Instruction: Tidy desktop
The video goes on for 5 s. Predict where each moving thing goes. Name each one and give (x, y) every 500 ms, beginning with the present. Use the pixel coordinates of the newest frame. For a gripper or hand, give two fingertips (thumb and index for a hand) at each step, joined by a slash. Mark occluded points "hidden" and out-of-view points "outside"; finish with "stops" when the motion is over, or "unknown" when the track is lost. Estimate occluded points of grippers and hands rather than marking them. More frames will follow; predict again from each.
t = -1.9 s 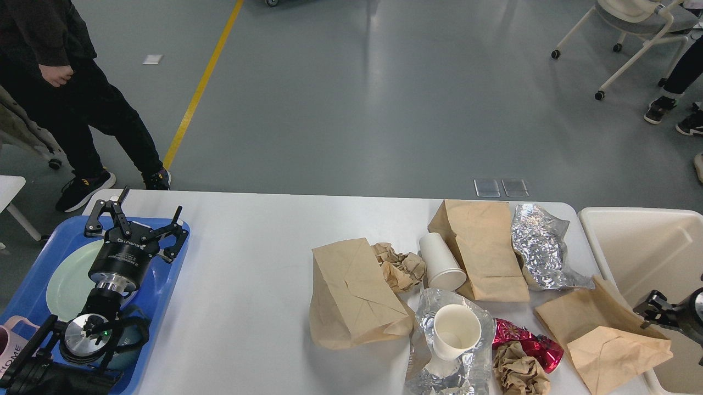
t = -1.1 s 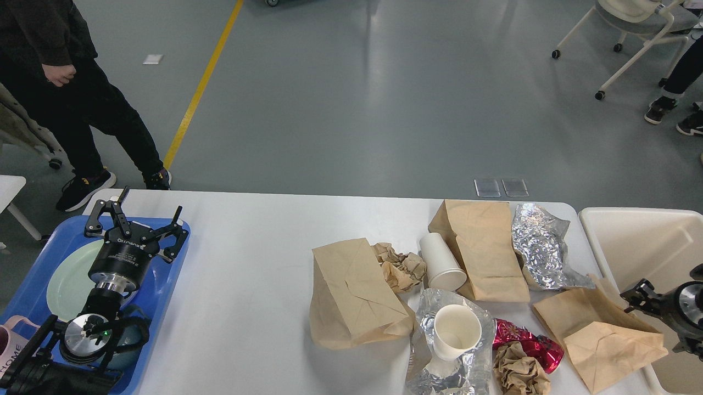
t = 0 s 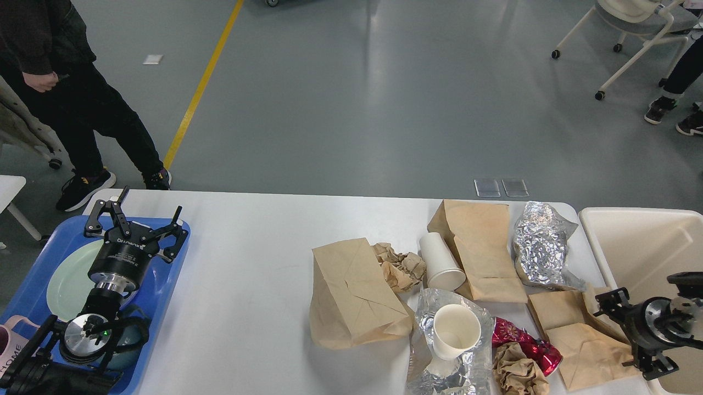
folded brown paper bag: (585, 337) (584, 339) (595, 347) (625, 339) (638, 309) (643, 300) (676, 286) (675, 312) (670, 331) (667, 352) hidden
crumpled aluminium foil: (544, 247) (551, 245) (561, 248) stops
human hand on the left: (57, 79)/(51, 88) (59, 78)/(53, 87) (63, 76)/(57, 86) (63, 77)/(56, 87) (64, 77)/(57, 87) (63, 77)/(57, 87) (62, 77)/(55, 86) (58, 75)/(52, 85) (70, 67)/(63, 76) (83, 58)/(76, 67) (77, 64)/(72, 72)
robot's right gripper: (599, 313)/(625, 357) (607, 345)/(607, 345) (612, 354)/(612, 354) (651, 318)/(651, 318) (667, 266)/(667, 266) (669, 263)/(669, 263) outside outside (676, 329)/(679, 332) (671, 310)/outside (670, 265)/outside

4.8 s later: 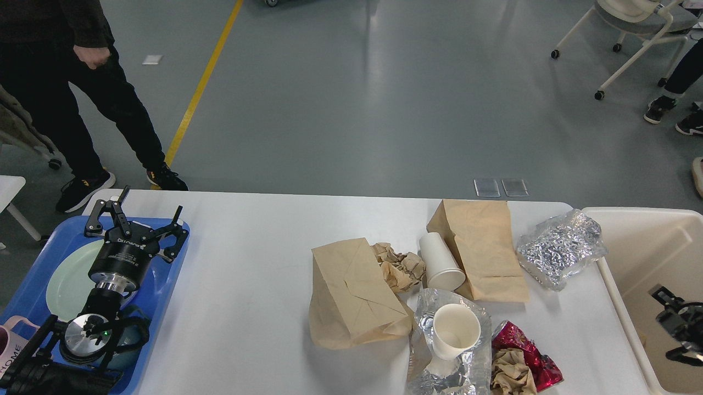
wide brown paper bag: (355, 296) (355, 296) (355, 296) (355, 296) (355, 296) (355, 296) (355, 296) (357, 297) (360, 301) (361, 309) (346, 302)
human hand on the left: (109, 54)/(102, 63) (24, 83)/(20, 90) outside outside outside outside outside outside outside outside outside
robot's right gripper: (671, 300)/outside (615, 219)/(669, 238) (541, 207)/(606, 209) (502, 240)/(573, 234) (356, 260)/(416, 259) (314, 311)/(367, 302) (313, 312)/(356, 304) (330, 314)/(353, 313) (337, 321)/(357, 320) (345, 331)/(345, 331) (329, 315)/(329, 315)

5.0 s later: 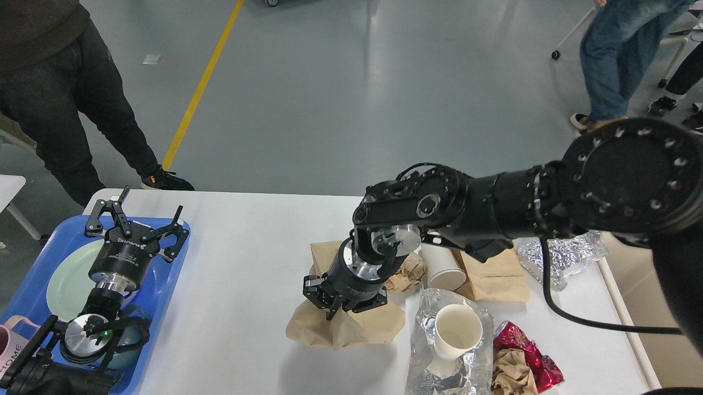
wide brown paper bag: (345, 303) (434, 253) (523, 203) (663, 247) (676, 305) (671, 325) (667, 332) (663, 340) (659, 346) stops
human hand on the left: outside outside (15, 121)/(15, 133) (41, 101)/(41, 123) (49, 90)/(51, 116) (32, 82)/(36, 110) outside outside outside outside outside
robot's right gripper: (329, 316)/(329, 316) (397, 229)/(397, 229) (512, 207)/(512, 207) outside (697, 312)/(697, 312) (655, 342)/(655, 342) (650, 319)/(694, 351) (673, 312)/outside (658, 286)/outside (582, 226)/(647, 233) (526, 246)/(595, 246)

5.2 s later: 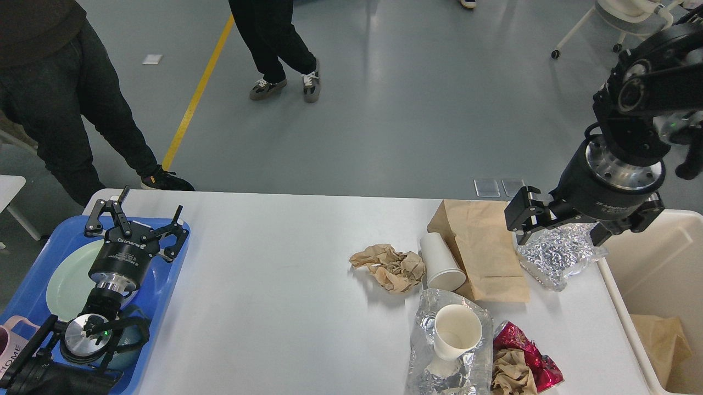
flat brown paper bag: (481, 249) (481, 249) (481, 249) (481, 250) (477, 255) (473, 253) (481, 215) (511, 184) (618, 181) (693, 209) (686, 306)
white paper cup: (442, 262) (442, 262) (442, 262) (441, 263) (436, 269) (430, 267) (441, 266) (456, 265) (484, 261) (495, 256) (497, 257)
crumpled brown paper: (390, 268) (390, 268) (390, 268) (389, 268) (384, 268) (376, 268) (370, 269) stops
human hand on the left: outside outside outside outside outside (9, 15)/(34, 34) outside outside outside outside (80, 22)/(84, 37)
robot's right gripper: (515, 237)/(582, 238) (491, 227)/(545, 233) (433, 236)/(476, 242) (444, 233)/(482, 238) (459, 259)/(468, 261) (463, 258)/(463, 258) (457, 237)/(457, 237) (504, 172)/(504, 172) (610, 173)/(610, 173) outside outside

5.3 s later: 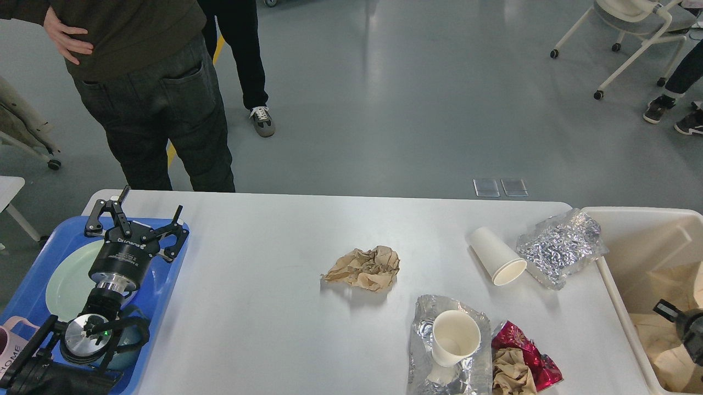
flat brown paper bag: (677, 326) (667, 329) (640, 311) stops
human hand on the left: (87, 32)/(92, 47) (26, 33)/(34, 47) (46, 4)/(57, 16) outside outside (114, 48)/(108, 58) (130, 113)/(124, 122) (234, 133)/(227, 142) (355, 144)/(348, 154) outside outside
human hand on the right: outside outside outside outside (98, 21)/(108, 27) outside outside outside (442, 53)/(448, 55) outside outside
robot's right gripper: (683, 317)/(683, 317) (664, 303)/outside (664, 288)/outside (595, 215)/(650, 227) (541, 237)/(609, 238) (518, 249)/(587, 252) (484, 264)/(545, 268) (469, 290)/(525, 297) (458, 328)/(507, 334) (462, 349)/(462, 349) (463, 345)/(463, 345)

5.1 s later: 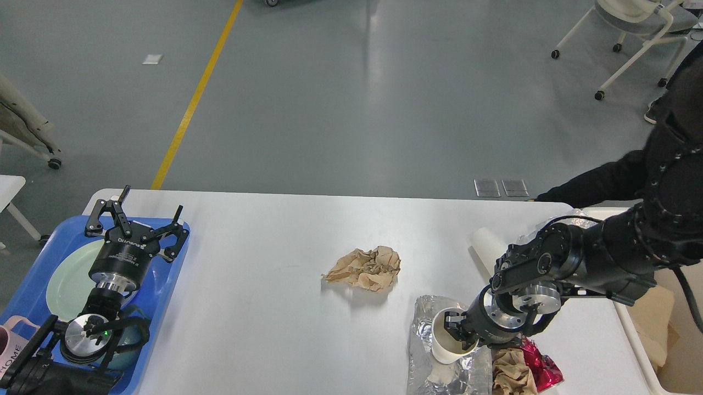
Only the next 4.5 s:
flat brown paper bag: (639, 311) (639, 311) (639, 311) (639, 311) (639, 311) (639, 311) (639, 311) (638, 315) (646, 324) (649, 326)
white paper cup: (454, 336) (478, 306) (546, 216) (636, 217) (665, 281) (673, 329) (669, 347) (677, 375) (659, 365) (662, 368)
robot's right gripper: (463, 345)/(463, 345) (489, 315)/(489, 315) (555, 232)/(555, 232) (638, 232)/(638, 232) outside (691, 333)/(691, 333) (677, 337)/outside (671, 332)/outside (667, 293)/outside (600, 254)/(665, 267)

